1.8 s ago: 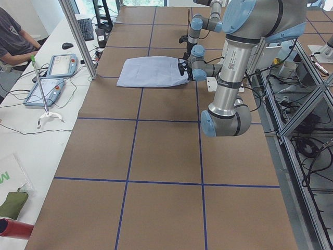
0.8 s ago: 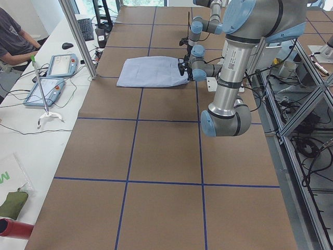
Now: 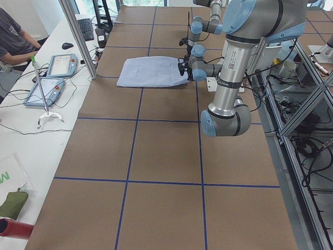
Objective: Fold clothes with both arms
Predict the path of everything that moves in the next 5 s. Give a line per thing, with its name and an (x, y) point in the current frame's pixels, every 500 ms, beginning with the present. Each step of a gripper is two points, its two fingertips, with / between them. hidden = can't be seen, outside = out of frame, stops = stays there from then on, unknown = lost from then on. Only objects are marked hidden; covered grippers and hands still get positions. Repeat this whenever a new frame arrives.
light blue shirt: (153, 72) (153, 72) (153, 72) (153, 72) (153, 72) (153, 72) (153, 72) (153, 72) (153, 72) (153, 72) (160, 72)
robot's left gripper: (189, 80)/(189, 79) (189, 79)/(189, 79) (189, 79)/(189, 79) (189, 79)/(189, 79) (189, 79)/(189, 79) (189, 79)/(189, 79) (189, 79)/(189, 79) (188, 79)/(188, 79) (188, 79)/(188, 79) (188, 77)/(188, 77) (193, 71)/(192, 71)
robot's right gripper: (186, 66)/(191, 61) (186, 66)/(191, 62) (186, 66)/(191, 62) (186, 66)/(191, 61) (186, 66)/(191, 61) (186, 66)/(191, 61) (187, 65)/(190, 63) (187, 64)/(188, 64) (186, 64)/(186, 64) (188, 63)/(188, 63) (195, 61)/(195, 61)

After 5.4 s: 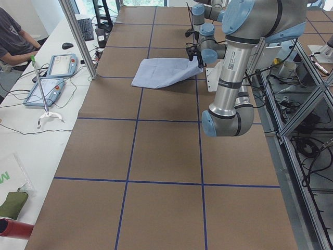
light blue shirt: (165, 72) (176, 72) (181, 73) (183, 75) (180, 76) (178, 77) (175, 76) stops
robot's left gripper: (200, 67)/(199, 67) (210, 63)/(210, 63) (218, 57)/(218, 57) (202, 60)/(202, 60) (185, 66)/(185, 66) (177, 72)/(177, 72) (169, 76)/(169, 76) (166, 79)/(166, 79) (163, 83)/(163, 82) (162, 83)/(162, 83) (159, 85)/(157, 77)
robot's right gripper: (201, 56)/(201, 56) (207, 49)/(207, 49) (209, 44)/(209, 44) (199, 47)/(199, 47) (186, 49)/(186, 49) (177, 55)/(177, 55) (169, 56)/(170, 56) (164, 58)/(164, 58) (160, 61)/(160, 61) (159, 61)/(160, 61) (156, 60)/(161, 57)

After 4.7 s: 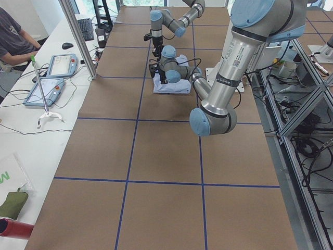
robot's left gripper: (162, 83)/(161, 82) (158, 86)/(155, 76) (156, 87)/(153, 76) stops
robot's right gripper: (159, 61)/(160, 61) (155, 60)/(160, 56) (155, 61)/(159, 57) (157, 64)/(157, 59) (161, 67)/(160, 63) (162, 68)/(161, 66) (159, 67)/(159, 65) (161, 69)/(160, 66) (161, 69)/(161, 67) (159, 64)/(159, 64) (159, 63)/(159, 63)

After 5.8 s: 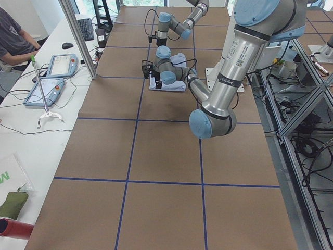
robot's left gripper: (156, 89)/(153, 78) (156, 89)/(153, 78) (156, 89)/(152, 78) (155, 89)/(152, 78) (154, 89)/(150, 78) (144, 99)/(143, 87) (125, 119)/(129, 106) (108, 145)/(116, 131) (110, 163)/(122, 149) (115, 173)/(127, 158) (121, 177)/(131, 161)
robot's right gripper: (160, 63)/(159, 59) (165, 70)/(163, 65) (162, 76)/(161, 70) (160, 79)/(159, 74) (155, 79)/(155, 73) (145, 68)/(145, 63) (140, 39)/(140, 32) (143, 12)/(142, 6) (153, 4)/outside (157, 4)/outside (157, 4)/outside

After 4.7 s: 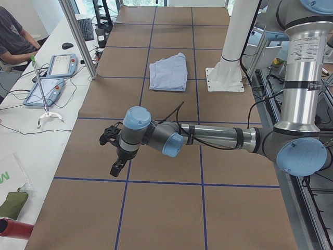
robot's left gripper: (116, 175)/(127, 160) (127, 179)/(135, 162) (140, 185)/(147, 167) (142, 186)/(149, 168) (142, 186)/(149, 168) (142, 187)/(149, 169) stops
robot's right gripper: (157, 4)/outside (158, 4)/outside (161, 4)/(160, 0) (164, 5)/(164, 1) stops

